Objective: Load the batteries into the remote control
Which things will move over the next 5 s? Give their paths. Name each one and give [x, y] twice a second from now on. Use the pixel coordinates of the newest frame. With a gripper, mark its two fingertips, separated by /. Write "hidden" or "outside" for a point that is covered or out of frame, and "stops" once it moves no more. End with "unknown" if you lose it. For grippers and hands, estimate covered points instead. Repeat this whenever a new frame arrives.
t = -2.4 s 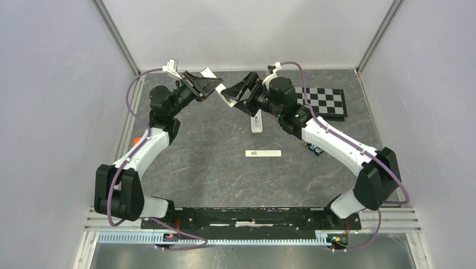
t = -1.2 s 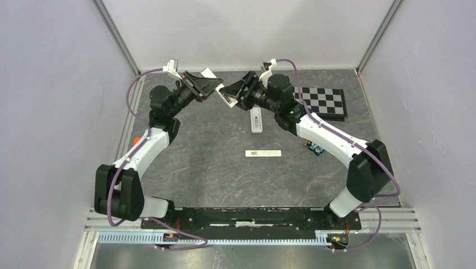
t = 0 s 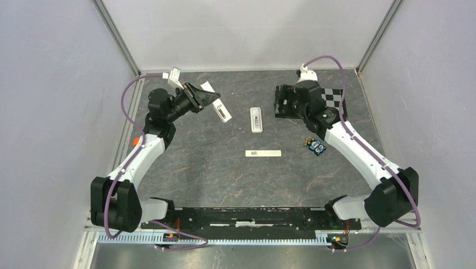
long white remote control: [216, 102] [216, 106] [216, 106] [216, 106] [222, 113] [232, 124] stops
orange and black battery: [307, 142] hidden hidden hidden hidden [265, 127] [247, 129] [239, 129] [239, 130] [239, 130] hidden
robot's left gripper: [217, 96]/[219, 94] [217, 100]/[219, 99] [217, 101]/[219, 100] [217, 101]/[219, 100] [217, 102]/[219, 100] [234, 120]/[236, 119] [236, 120]/[238, 119] [237, 117]/[238, 115] stops
robot's right gripper: [276, 103]/[293, 105] [300, 150]/[313, 152] [302, 146]/[312, 149] [306, 144]/[309, 145] [303, 142]/[303, 142] [263, 129]/[263, 129] [244, 129]/[244, 129] [242, 131]/[243, 131] [243, 132]/[244, 131] [240, 135]/[246, 131] [235, 129]/[248, 124]

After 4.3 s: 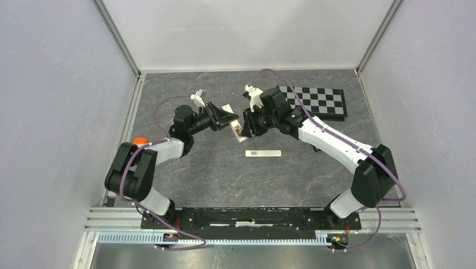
long white remote control: [234, 123] [234, 123] [231, 116] [227, 105] [226, 104] stops
orange and black battery: [239, 130] hidden [238, 123] [234, 110] stops
robot's left gripper: [237, 118]/[238, 116] [236, 117]/[237, 115] [233, 109]/[233, 106] [229, 99]/[227, 95] [228, 98]/[227, 94] stops
robot's right gripper: [241, 134]/[246, 132] [235, 134]/[245, 129] [238, 111]/[252, 107] [239, 103]/[250, 102] [236, 105]/[243, 106] [235, 105]/[240, 105] [232, 107]/[240, 107] [239, 104]/[244, 105] [238, 104]/[242, 105] stops

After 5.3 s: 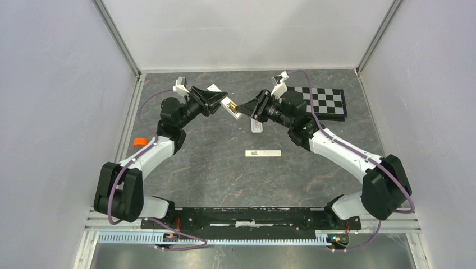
long white remote control: [225, 102] [225, 108] [225, 117] [225, 129] [225, 136] [226, 137] [236, 137] [245, 139] [249, 142] stops
orange and black battery: [232, 107] [232, 115] [231, 127] [231, 137] hidden hidden hidden hidden hidden hidden [258, 143]
robot's left gripper: [227, 96]/[227, 93] [228, 100]/[229, 99] [228, 110]/[229, 110] [223, 123]/[225, 122] [227, 133]/[229, 131] [226, 132]/[228, 130] [219, 133]/[225, 124] [191, 135]/[202, 124] [196, 140]/[207, 130] [213, 148]/[224, 140] [232, 153]/[238, 149]
robot's right gripper: [238, 107]/[241, 109] [241, 108]/[251, 108] [251, 113]/[265, 104] [256, 136]/[270, 126] [227, 151]/[238, 139] [226, 146]/[234, 139] [235, 142]/[238, 139] [253, 144]/[254, 139] [257, 146]/[258, 138] [267, 144]/[278, 136] [279, 150]/[284, 150]

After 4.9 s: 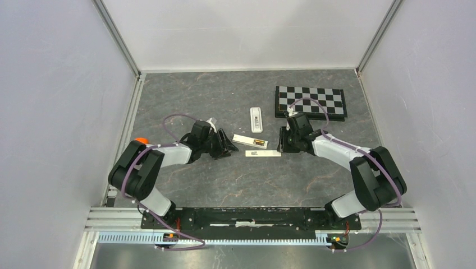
robot's left gripper: [231, 153]/[238, 149] [241, 151]/[246, 147] [242, 152]/[245, 149] [247, 140]/[250, 138] [250, 138]/[253, 135] [244, 144]/[249, 140] [241, 154]/[248, 151] [246, 152]/[250, 149] [247, 151]/[251, 148] [246, 148]/[251, 145] [245, 146]/[250, 144]
robot's right gripper: [278, 149]/[284, 149] [275, 151]/[279, 152] [273, 152]/[276, 153] [274, 154]/[277, 155] [269, 149]/[272, 150] [271, 142]/[282, 143] [276, 156]/[283, 158] [274, 155]/[279, 157] [275, 153]/[280, 154] [275, 147]/[281, 149] [273, 140]/[279, 141]

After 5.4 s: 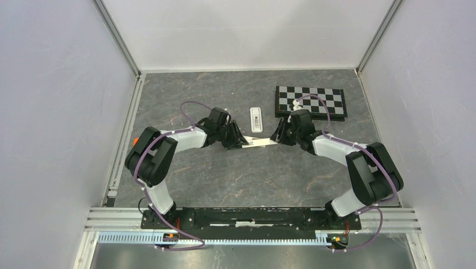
white battery cover strip: [260, 143] [259, 141] [257, 140] [255, 140] [255, 140] [255, 140] [255, 140] [255, 139] [253, 138] [249, 135] [251, 134]
robot's left gripper: [243, 146]/[248, 143] [242, 144]/[247, 141] [240, 143]/[245, 140] [236, 142]/[245, 137] [235, 141]/[243, 136] [235, 142]/[242, 137] [233, 141]/[241, 136] [223, 138]/[233, 131] [227, 132]/[234, 127] [225, 136]/[233, 129] [223, 135]/[231, 127]
robot's right gripper: [271, 138]/[276, 139] [268, 137]/[275, 138] [266, 137]/[273, 138] [263, 136]/[273, 138] [264, 136]/[274, 138] [266, 140]/[273, 142] [265, 139]/[269, 140] [267, 139]/[268, 139] [270, 137]/[270, 137] [260, 136]/[260, 136] [261, 135]/[261, 135]

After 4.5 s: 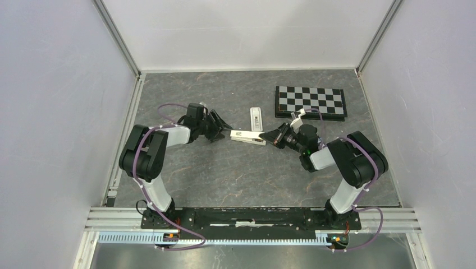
robot's right gripper: [260, 135]/[260, 135] [261, 135]/[261, 135] [259, 136]/[259, 136] [259, 139]/[259, 139] [261, 140]/[261, 140] [261, 131]/[261, 131] [263, 132]/[263, 132] [264, 131]/[264, 131] [264, 131]/[264, 131] [274, 134]/[282, 136] [267, 133]/[273, 134]

